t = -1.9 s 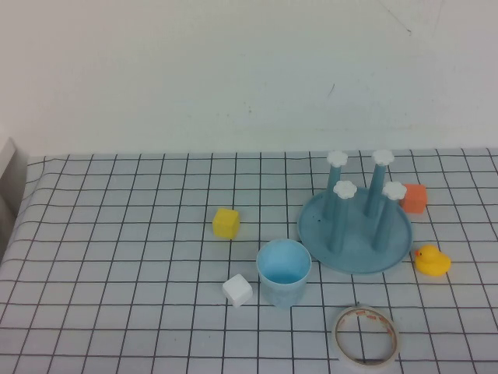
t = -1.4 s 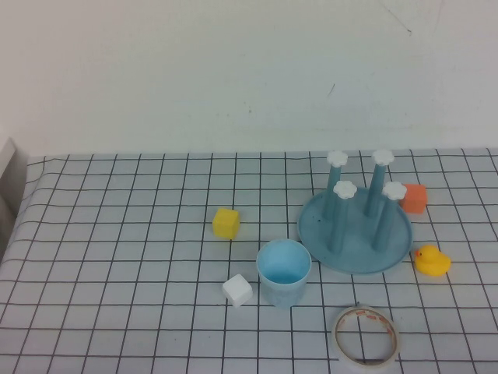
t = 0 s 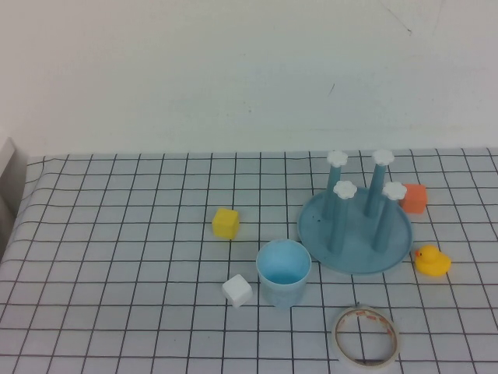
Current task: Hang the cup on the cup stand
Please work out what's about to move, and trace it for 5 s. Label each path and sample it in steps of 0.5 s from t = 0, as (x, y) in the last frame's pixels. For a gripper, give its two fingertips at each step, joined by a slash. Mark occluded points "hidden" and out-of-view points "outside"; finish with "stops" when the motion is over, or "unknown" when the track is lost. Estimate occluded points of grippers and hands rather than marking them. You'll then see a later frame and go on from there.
light blue cup: (283, 273) (283, 273) (283, 273) (283, 273) (283, 273) (283, 273) (283, 273) (283, 273) (289, 286) (296, 196) (317, 101)
robot's left gripper: outside outside (3, 278)/(3, 278) (42, 291)/(42, 291) (51, 290)/(51, 290) (60, 288)/(60, 288) (63, 287)/(63, 287) (65, 287)/(65, 287) (65, 287)/(65, 287) (52, 266)/(52, 266) outside
robot's right gripper: outside outside outside (457, 276)/(457, 276) (293, 246)/(300, 238) (277, 256)/(291, 236) (282, 249)/(296, 229) (291, 262)/(305, 242) (292, 277)/(300, 266) (290, 227)/(291, 226) (333, 45)/(335, 44)

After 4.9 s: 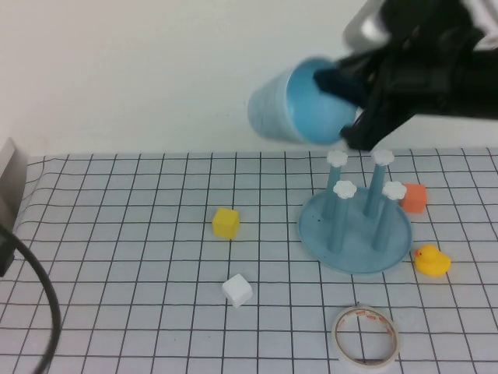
light blue cup: (302, 102) (375, 99) (380, 164) (326, 227) (320, 202) (316, 174) (299, 177) (283, 188) (268, 199) (263, 195) (261, 164)
robot's left gripper: outside (111, 168)/(111, 168) (144, 185)/(161, 170) (184, 212)/(171, 146) (292, 200)/(269, 131) (298, 199)/(279, 134) (264, 185)/(250, 124) (263, 183)/(248, 122) (266, 197)/(257, 142) (254, 184)/(252, 139) (224, 125)/(244, 104)
robot's right gripper: (320, 74)/(321, 72) (411, 68)/(413, 66) (417, 112)/(419, 110) (340, 185)/(340, 183) (327, 160)/(328, 157) (332, 128)/(332, 126) (312, 128)/(312, 125) (307, 132)/(307, 129) (275, 156)/(276, 154) (275, 158)/(276, 151) (273, 183)/(284, 128)

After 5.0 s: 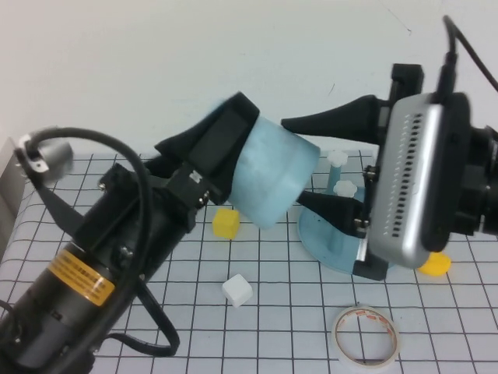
light blue cup: (261, 164) (232, 152) (285, 130) (343, 116) (343, 126) (336, 153) (332, 177) stops
robot's left gripper: (224, 125)/(244, 104) (207, 104)/(254, 106) (272, 73)/(325, 96) (340, 85)/(385, 106) (338, 93)/(377, 106) (335, 112)/(372, 124) (339, 84)/(380, 96) outside outside (78, 202)/(79, 202) (103, 284)/(103, 284)
robot's right gripper: (273, 183)/(284, 128) (346, 217)/(368, 163) (461, 303)/(468, 291) outside outside outside outside outside outside outside outside

